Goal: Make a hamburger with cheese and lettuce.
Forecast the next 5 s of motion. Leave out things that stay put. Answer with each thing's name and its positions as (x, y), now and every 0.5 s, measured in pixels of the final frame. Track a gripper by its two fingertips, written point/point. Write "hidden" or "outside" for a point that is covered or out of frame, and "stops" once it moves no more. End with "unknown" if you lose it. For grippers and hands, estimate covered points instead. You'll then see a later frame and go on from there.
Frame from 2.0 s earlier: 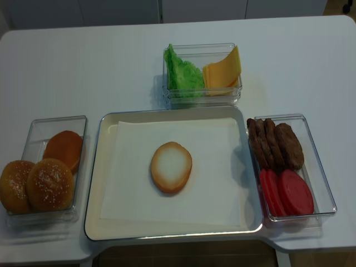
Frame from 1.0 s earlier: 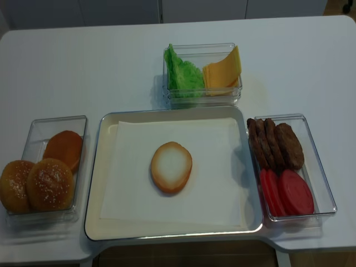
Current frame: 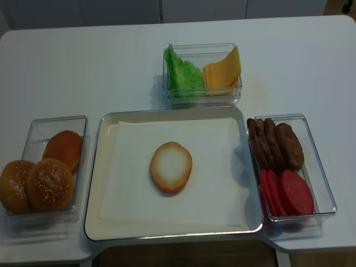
green lettuce leaf: (175, 70) (175, 70) (175, 70) (175, 70) (175, 70) (174, 70) (174, 70) (175, 59) (176, 40) (179, 54) (190, 117)
black robot gripper: outside (297, 81)/(300, 68) (232, 40)/(233, 27) (179, 41)/(183, 29) (167, 51)/(172, 40) (170, 56)/(174, 47) (173, 59)/(175, 54) (173, 47)/(175, 42) (173, 23)/(175, 19) (176, 36)/(178, 31) (187, 102)/(188, 98)

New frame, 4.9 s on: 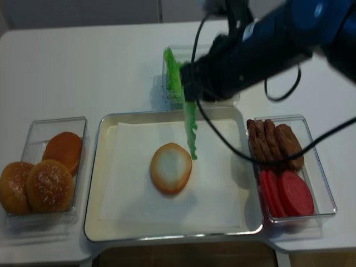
green lettuce leaf: (189, 113) (192, 132) (194, 141) (189, 149) (184, 159) (179, 166) (174, 168) (170, 169) stops
black robot gripper: (186, 99)/(187, 95) (188, 117)/(189, 113) (187, 127)/(189, 122) (178, 137)/(180, 133) (169, 146)/(171, 141) (162, 152)/(164, 147) (156, 153)/(162, 149) (150, 151)/(164, 147) (191, 155)/(201, 152) (266, 119)/(278, 117) (304, 133)/(314, 127)

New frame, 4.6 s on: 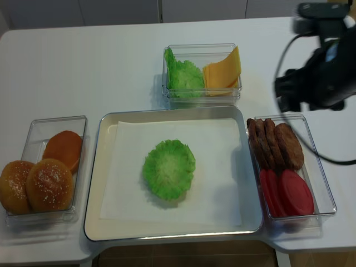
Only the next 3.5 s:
black robot gripper: (282, 110)/(295, 107) (310, 139)/(319, 132) (338, 168)/(343, 156) outside outside outside outside outside

